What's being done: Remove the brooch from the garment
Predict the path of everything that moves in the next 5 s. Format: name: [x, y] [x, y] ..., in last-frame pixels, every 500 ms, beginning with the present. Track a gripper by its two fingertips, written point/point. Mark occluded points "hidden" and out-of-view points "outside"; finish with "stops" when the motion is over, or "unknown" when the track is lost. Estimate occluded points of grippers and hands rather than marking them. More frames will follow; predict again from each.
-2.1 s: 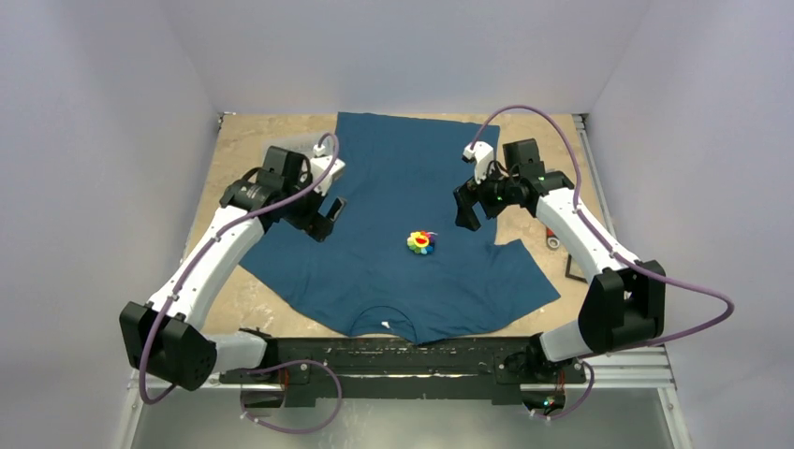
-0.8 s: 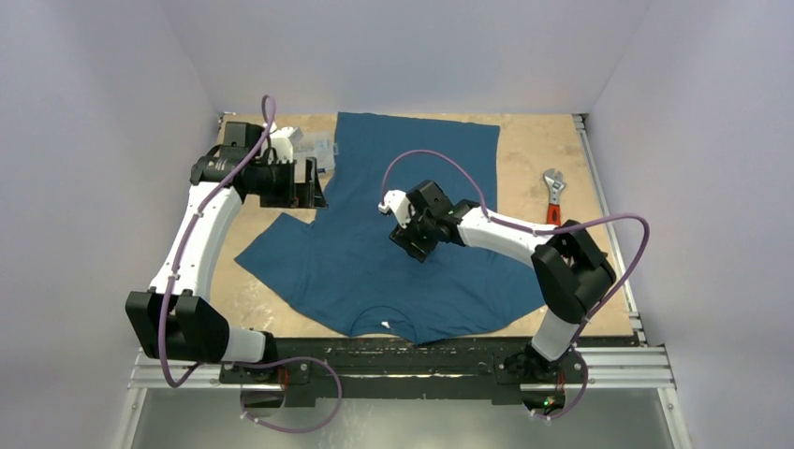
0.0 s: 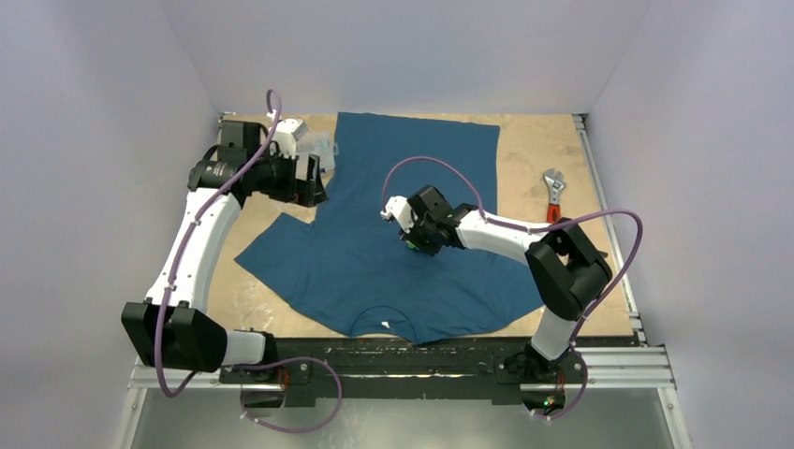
robot's left gripper: [296, 190]/[327, 198] [315, 211]/[343, 227] [335, 228]/[356, 257] [359, 237]/[372, 250] [373, 235]/[381, 241] [398, 232]/[405, 251] [401, 228]/[408, 246] [412, 226]/[417, 252] [413, 229]/[417, 249] [409, 234]/[413, 249] [406, 237]/[410, 249]
robot's right gripper: [423, 248]/[425, 245] [428, 246]/[428, 245] [423, 262]/[423, 261] [429, 247]/[429, 246] [426, 254]/[426, 254] [425, 245]/[426, 244] [428, 241]/[428, 240] [430, 238]/[430, 238] [428, 232]/[428, 232] [434, 228]/[434, 228] [435, 229]/[435, 229]

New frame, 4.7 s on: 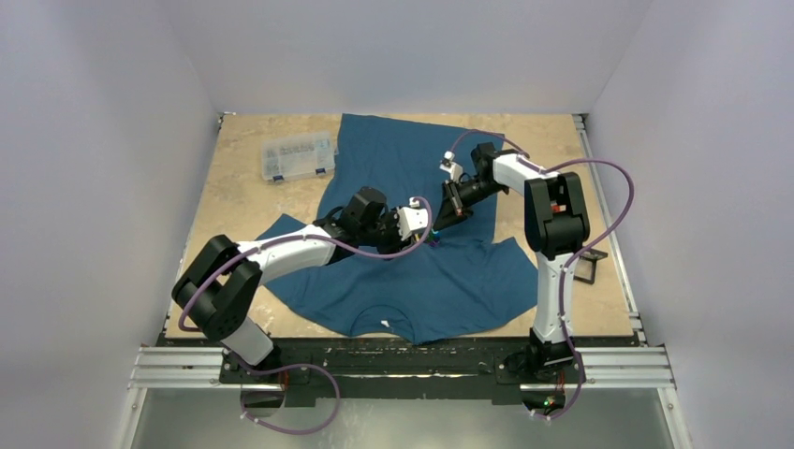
multicolored flower brooch: [428, 234] [428, 236] [429, 245] [424, 247] [419, 248] [416, 249] [416, 249] [417, 249] [418, 250] [421, 239] [413, 233]
robot's left gripper: [407, 236]/[410, 249] [404, 238]/[409, 252] [401, 244]/[406, 252] [408, 254]/[409, 255] [409, 257]/[411, 259] [398, 236]/[403, 239] [405, 244]/[410, 245] [407, 247]/[411, 247] [409, 246]/[410, 246] [409, 233]/[409, 233] [402, 229]/[402, 229]
robot's right gripper: [435, 229]/[435, 229] [434, 229]/[435, 229] [439, 250]/[439, 250] [434, 250]/[435, 250] [422, 253]/[422, 253] [423, 255]/[423, 255] [423, 255]/[423, 255] [422, 256]/[422, 256] [422, 257]/[423, 257] [429, 262]/[435, 260] [433, 263]/[441, 259]

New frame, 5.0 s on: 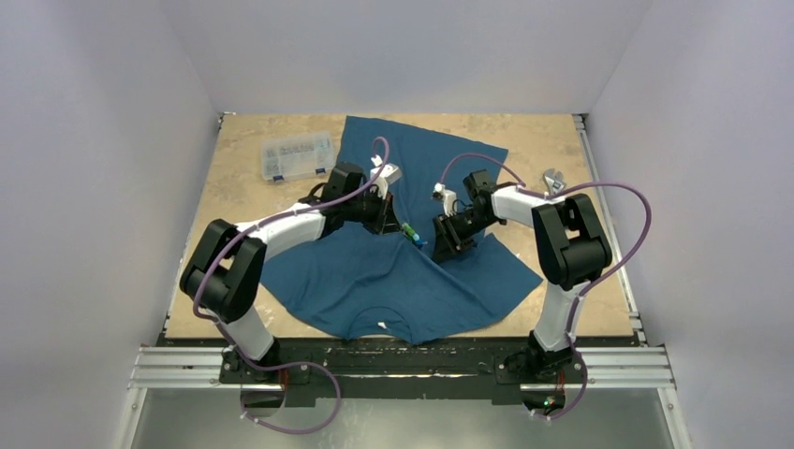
robot's left gripper: [401, 228]/[401, 228] [404, 230]/[404, 230] [405, 231]/[405, 231] [405, 233]/[406, 233] [408, 233]/[409, 233] [384, 221]/[404, 227] [386, 236]/[399, 246] [402, 254]/[404, 256] stops
robot's right gripper: [434, 263]/[441, 259] [430, 236]/[444, 219] [414, 243]/[426, 228] [410, 243]/[421, 230] [412, 240]/[415, 237] [410, 242]/[410, 241] [416, 241]/[417, 241] stops

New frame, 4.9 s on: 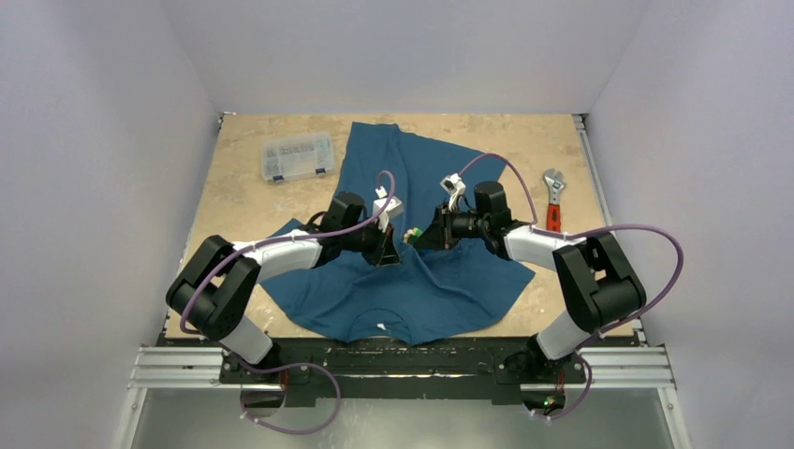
robot's left gripper: [401, 260]/[401, 260] [398, 253]/[404, 258] [402, 229]/[407, 230] [406, 234]/[410, 234] [413, 234]/[413, 234] [415, 239]/[415, 239] [417, 241]/[417, 241] [416, 244]/[417, 244] [416, 240]/[422, 242] [396, 236]/[406, 241] [402, 240]/[410, 245]

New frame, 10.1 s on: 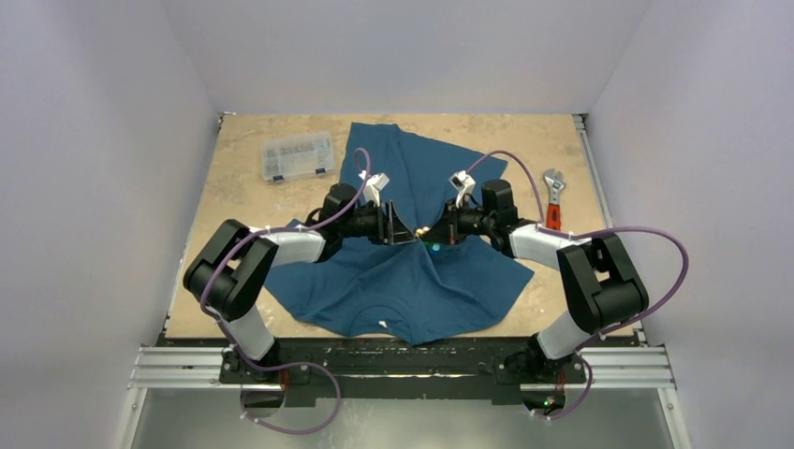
multicolored flower brooch: [429, 239] [429, 241] [432, 242] [433, 242] [435, 243] [442, 249] [443, 236] [434, 212] [424, 203] stops
robot's left gripper: [407, 236]/[416, 237] [409, 243]/[410, 244] [411, 238]/[411, 238] [408, 247]/[417, 252] [414, 246]/[414, 246] [411, 244]/[412, 244] [401, 227]/[408, 231] [392, 205]/[400, 217] [403, 201]/[408, 212] [416, 208]/[417, 212] [418, 214]/[418, 214]
robot's right gripper: [425, 235]/[426, 235] [426, 238]/[427, 237] [427, 239]/[428, 238] [428, 239]/[429, 239] [431, 241]/[431, 240] [437, 248]/[437, 247] [446, 238]/[447, 237] [430, 197]/[431, 196] [424, 195]/[425, 195] [422, 199]/[423, 199] [424, 205]/[425, 203]

